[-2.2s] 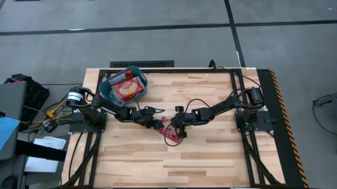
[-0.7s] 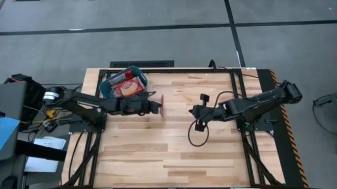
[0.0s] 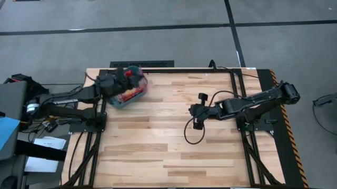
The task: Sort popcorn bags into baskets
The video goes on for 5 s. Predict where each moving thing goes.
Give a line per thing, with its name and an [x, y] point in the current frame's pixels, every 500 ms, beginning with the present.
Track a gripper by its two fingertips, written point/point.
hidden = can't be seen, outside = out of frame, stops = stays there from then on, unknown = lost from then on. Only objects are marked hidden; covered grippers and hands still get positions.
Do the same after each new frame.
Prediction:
red popcorn bag: [141, 78] [136, 77] [133, 81] [130, 85] [130, 88] stops
robot's left gripper: [144, 76]/[144, 76] [135, 71]/[135, 71] [131, 75]/[131, 75] [123, 86]/[123, 86] [117, 90]/[118, 90] [116, 84]/[121, 83] [120, 78]/[122, 81] [130, 90]/[132, 93] [119, 92]/[118, 96] [125, 100]/[125, 103] [127, 104]/[128, 107]
robot's right gripper: [189, 110]/[189, 109] [189, 108]/[189, 107] [189, 108]/[189, 107] [189, 108]/[189, 107] [187, 105]/[187, 103] [187, 102]/[188, 99] [204, 87]/[205, 85] [209, 90]/[209, 88] [212, 86]/[213, 85] [212, 92]/[212, 91] [212, 93]/[212, 92]

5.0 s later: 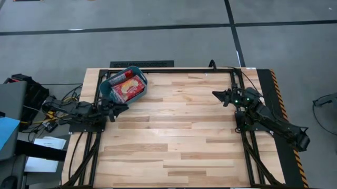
robot's left gripper: [128, 104]/[128, 107] [126, 110]/[124, 116] [128, 116]/[126, 122] [129, 115]/[127, 121] [131, 117]/[130, 122] stops
robot's right gripper: [212, 93]/[212, 92] [212, 105]/[211, 104] [209, 106]/[209, 104] stops

